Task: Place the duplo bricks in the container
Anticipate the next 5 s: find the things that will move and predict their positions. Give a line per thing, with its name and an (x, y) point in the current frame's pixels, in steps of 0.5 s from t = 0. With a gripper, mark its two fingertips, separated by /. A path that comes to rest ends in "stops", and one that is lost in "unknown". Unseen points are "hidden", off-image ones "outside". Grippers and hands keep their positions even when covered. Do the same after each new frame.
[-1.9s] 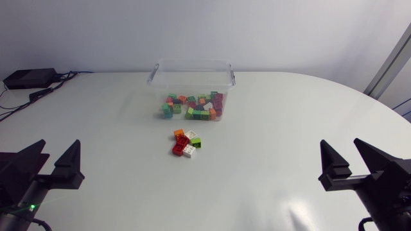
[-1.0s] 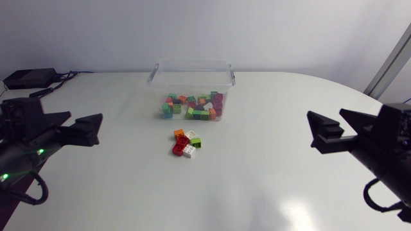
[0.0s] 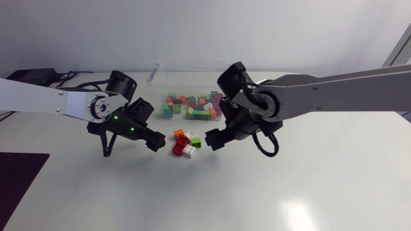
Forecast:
lime green duplo brick: (196, 142) (196, 142) (197, 142) (203, 139) (207, 138) (207, 138) (207, 138) (211, 137) (215, 136) (219, 131) (221, 108)
red duplo brick: (178, 150) (178, 150) (178, 150) (178, 150) (178, 150) (178, 150) (178, 150) (169, 123) (160, 96) (153, 75) hidden
robot's left gripper: (147, 137)/(165, 148) (143, 135)/(161, 144) (143, 132)/(161, 142) (160, 140)/(177, 152) (165, 137)/(182, 150) (162, 140)/(177, 151) (165, 147)/(173, 153) (157, 129)/(165, 134) (148, 104)/(157, 108) (153, 74)/(162, 76) (166, 74)/(175, 76)
robot's right gripper: (214, 146)/(238, 136) (194, 147)/(215, 139) (187, 148)/(204, 142) (212, 145)/(221, 143) (215, 145)/(225, 143) (210, 144)/(221, 141) (207, 138)/(218, 135) (201, 137)/(213, 135) (205, 138)/(211, 138) (214, 128)/(220, 127) (216, 105)/(222, 104)

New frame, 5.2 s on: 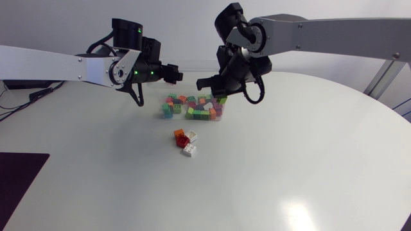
lime green duplo brick: (222, 99) (215, 64) (209, 65) (206, 89) (204, 104) (204, 104) (204, 104) (204, 104) (204, 104) (204, 104) hidden
orange duplo brick: (179, 134) (179, 134) (179, 134) (179, 134) (179, 134) (179, 134) (180, 135) (180, 135) (180, 135) (180, 135) (173, 128)
robot's left gripper: (165, 72)/(180, 75) (145, 59)/(171, 65) (148, 97)/(170, 109) (159, 118)/(175, 133) (165, 129)/(178, 144) (168, 133)/(180, 148) (165, 134)/(177, 149) (167, 129)/(179, 144) (173, 130)/(184, 144) (182, 137)/(186, 142) (179, 136)/(182, 140)
robot's right gripper: (215, 98)/(222, 98) (208, 63)/(215, 62) (204, 64)/(210, 63) (205, 63)/(225, 60) (215, 72)/(240, 68) (217, 87)/(242, 82) (215, 90)/(240, 85) (215, 93)/(239, 87) (214, 97)/(238, 91) (203, 152)/(222, 138) (188, 162)/(205, 147)

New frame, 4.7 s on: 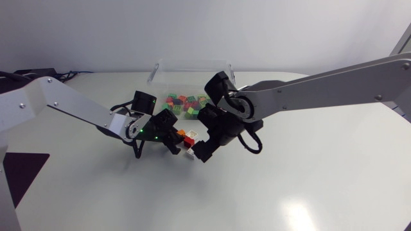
orange duplo brick: (180, 135) (168, 123) (156, 108) (147, 76) (161, 65) (172, 90) (178, 108) (177, 114) (177, 114) hidden hidden
white duplo brick: (193, 152) (193, 153) (194, 153) hidden hidden hidden hidden hidden hidden (206, 95) (207, 96)
robot's left gripper: (181, 137)/(185, 141) (174, 131)/(177, 135) (159, 111)/(162, 115) (150, 82)/(155, 85) (163, 70)/(168, 72) (174, 67)/(180, 69) (174, 70)/(192, 76) (160, 82)/(183, 93) (165, 114)/(185, 129) (176, 131)/(194, 148) (179, 138)/(194, 153)
robot's right gripper: (196, 160)/(214, 145) (188, 163)/(204, 148) (192, 159)/(201, 150) (195, 157)/(200, 152) (200, 125)/(206, 120) (206, 105)/(213, 101) (211, 89)/(219, 86) (208, 73)/(215, 71) (203, 69)/(210, 67) (197, 68)/(214, 65) (204, 70)/(228, 66)

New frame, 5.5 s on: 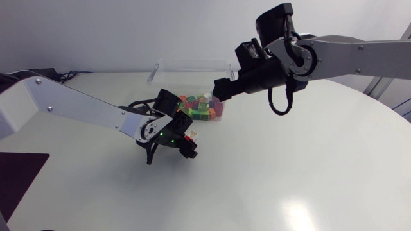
red duplo brick: (188, 142) (188, 142) (162, 102) (155, 87) (153, 78) (151, 68) (164, 60) hidden (183, 100) stops
white duplo brick: (191, 136) (191, 136) (191, 136) hidden hidden hidden hidden hidden hidden hidden (192, 93)
robot's left gripper: (183, 140)/(194, 151) (186, 143)/(192, 148) (162, 106)/(169, 111) (154, 90)/(162, 95) (147, 79)/(155, 83) (145, 69)/(154, 73) (165, 64)/(173, 67) (175, 62)/(183, 65) (171, 66)/(191, 72) (150, 57)/(173, 64) (141, 64)/(166, 72)
robot's right gripper: (212, 97)/(235, 90) (205, 117)/(227, 108) (196, 138)/(214, 127) (186, 145)/(203, 132) (185, 142)/(196, 133) (192, 141)/(197, 136) (200, 110)/(207, 106) (210, 83)/(218, 80) (208, 66)/(216, 65) (198, 67)/(205, 65) (187, 66)/(199, 63)

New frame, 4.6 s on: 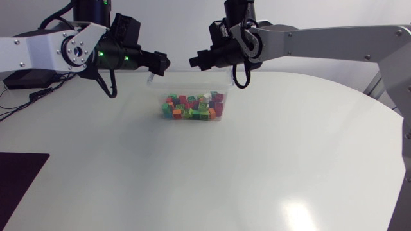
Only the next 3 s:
white duplo brick: hidden (192, 93) (169, 101) stops
robot's left gripper: (147, 60)/(171, 67) (137, 64)/(162, 72) (103, 69)/(131, 79) (79, 76)/(111, 86) (56, 86)/(92, 97) (49, 102)/(87, 113) (44, 121)/(83, 129)
robot's right gripper: (197, 65)/(204, 64) (186, 69)/(201, 65) (211, 55)/(236, 49) (251, 59)/(282, 51) (296, 67)/(334, 58) (328, 89)/(373, 81) (332, 117)/(375, 112)

